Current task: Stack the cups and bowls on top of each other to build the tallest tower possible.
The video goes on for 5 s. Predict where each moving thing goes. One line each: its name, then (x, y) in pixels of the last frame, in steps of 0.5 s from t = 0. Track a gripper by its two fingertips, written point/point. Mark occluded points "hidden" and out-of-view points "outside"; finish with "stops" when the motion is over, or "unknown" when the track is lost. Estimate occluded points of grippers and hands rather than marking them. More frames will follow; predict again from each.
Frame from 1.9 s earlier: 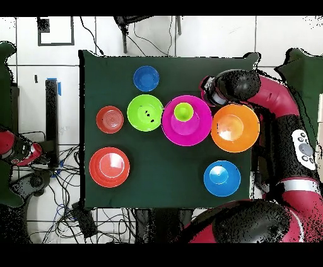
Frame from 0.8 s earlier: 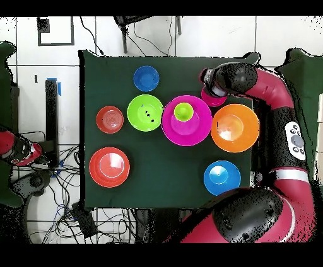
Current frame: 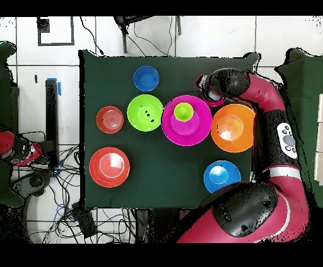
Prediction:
small pink bowl: (214, 94) (214, 94) (214, 94) (214, 94) (214, 94) hidden hidden (222, 95) (222, 95) (225, 93) hidden
gripper: (199, 84)/(206, 89) (200, 87)/(208, 91) (204, 91)/(212, 95) (205, 92)/(213, 96) (204, 93)/(212, 96) (202, 95)/(210, 98) (206, 95)/(209, 96) (216, 90)/(216, 90) (214, 91)/(214, 91) (221, 84)/(221, 84) (225, 77)/(225, 77)

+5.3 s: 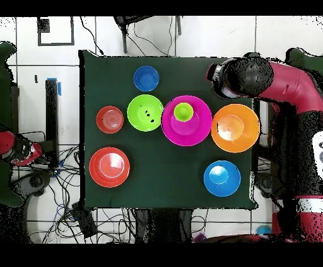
small pink bowl: hidden hidden (204, 92) (208, 98) (210, 109) (205, 116) (199, 118) hidden hidden hidden (190, 135)
gripper: (221, 76)/(221, 76) (205, 73)/(205, 73) (193, 76)/(193, 76) (194, 89)/(194, 89) (195, 101)/(195, 101) (192, 112)/(192, 112) (183, 116)/(183, 116) (179, 123)/(179, 123) (185, 128)/(185, 128) (188, 133)/(188, 133) (183, 133)/(183, 133)

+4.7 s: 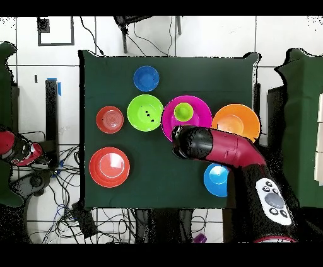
small pink bowl: hidden (190, 135) (190, 132) (191, 132) (190, 131) (188, 128) (191, 124) (192, 122) (193, 120) (192, 119) (192, 116)
gripper: (187, 134)/(187, 134) (182, 130)/(182, 130) (181, 122)/(181, 122) (182, 123)/(182, 123) (179, 123)/(179, 123) (176, 120)/(176, 120) (177, 117)/(177, 117) (179, 115)/(179, 115) (181, 115)/(181, 115) (181, 112)/(181, 112) (182, 109)/(182, 109)

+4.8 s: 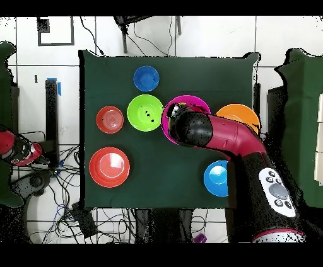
small pink bowl: (192, 117) (190, 114) (188, 113) (187, 113) (187, 113) (189, 113) (189, 113) (185, 111) stops
gripper: (182, 109)/(182, 109) (180, 107)/(180, 107) (178, 106)/(178, 106) (177, 106)/(177, 106) (178, 106)/(178, 106) (179, 106)/(179, 106) (174, 104)/(184, 108) (171, 103)/(181, 108) (168, 106)/(178, 110) (167, 105)/(178, 109) (160, 99)/(172, 103)

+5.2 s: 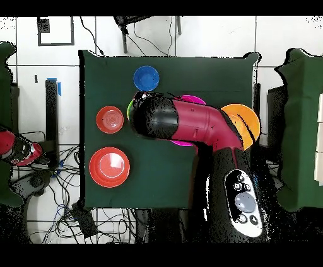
lime green bowl: (145, 113) (145, 113) (145, 113) (145, 113) (145, 113) (145, 113) (145, 113) (145, 111) (145, 112) (146, 108) (150, 101)
small dark blue bowl: (146, 78) (146, 78) (146, 78) (146, 78) (146, 78) (146, 78) (146, 78) (146, 78) (146, 78) (146, 78) (146, 71)
gripper: (150, 97)/(161, 101) (134, 100)/(146, 104) (133, 108)/(144, 112) (133, 119)/(143, 123) (130, 128)/(140, 131) (130, 129)/(140, 132) (129, 131)/(139, 131) (129, 127)/(138, 127) (131, 127)/(140, 126) (131, 124)/(141, 124) (132, 118)/(141, 117)

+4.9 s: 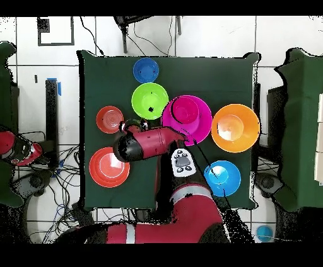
lime green bowl: (150, 101) (150, 101) (150, 102) (150, 101) (149, 102) (150, 103) (156, 101) (157, 101) (159, 105) (157, 108) (157, 111)
gripper: (132, 119)/(141, 118) (132, 115)/(142, 115) (132, 116)/(142, 116) (134, 114)/(144, 114) (137, 115)/(147, 115) (139, 114)/(148, 114) (143, 107)/(144, 107) (143, 106)/(144, 106) (142, 106)/(142, 106) (140, 108)/(140, 108) (139, 111)/(139, 111)

